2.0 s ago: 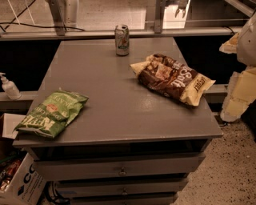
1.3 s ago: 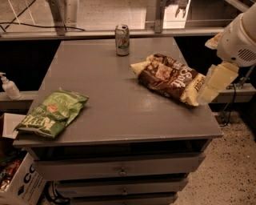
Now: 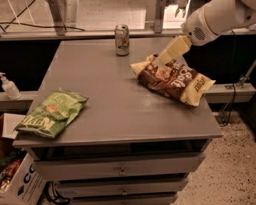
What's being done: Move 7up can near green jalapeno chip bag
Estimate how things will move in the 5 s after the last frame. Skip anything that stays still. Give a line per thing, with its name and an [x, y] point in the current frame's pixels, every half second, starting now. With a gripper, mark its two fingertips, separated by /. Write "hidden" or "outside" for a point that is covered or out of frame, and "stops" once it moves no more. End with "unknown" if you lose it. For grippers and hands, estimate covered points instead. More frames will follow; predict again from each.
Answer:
silver 7up can: [122, 40] [122, 40] [122, 40] [122, 40] [122, 40] [122, 40] [122, 40] [121, 40] [120, 38] [121, 43] [123, 52]
robot gripper with yellow fingers: [158, 63]/[182, 26] [142, 62]/[166, 29] [126, 61]/[149, 32] [114, 60]/[136, 33] [110, 56]/[130, 32] [107, 52]/[126, 31] [108, 48]/[123, 31] [112, 44]/[120, 33] [112, 40]/[118, 33] [113, 45]/[118, 36] [115, 55]/[120, 43]

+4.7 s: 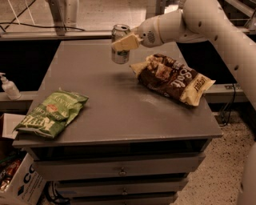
silver 7up can: [121, 44] [122, 53] [119, 53] [114, 65] [109, 78] [105, 87] [100, 91] stops
robot gripper with yellow fingers: [113, 47]/[118, 38] [114, 55]/[120, 43] [112, 56]/[118, 44] [108, 70]/[113, 56] [103, 84]/[108, 68] [99, 94]/[103, 76] [95, 98]/[98, 80] [95, 98]/[98, 80] [94, 98]/[98, 80] [96, 99]/[98, 77] [103, 102]/[102, 69]

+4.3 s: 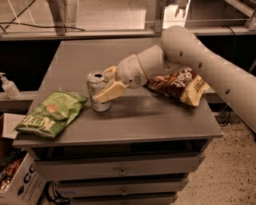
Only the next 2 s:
robot gripper with yellow fingers: [94, 99]/[97, 80] [100, 101]/[101, 72] [107, 103]/[104, 64] [118, 101]/[113, 54] [138, 89]/[134, 40]

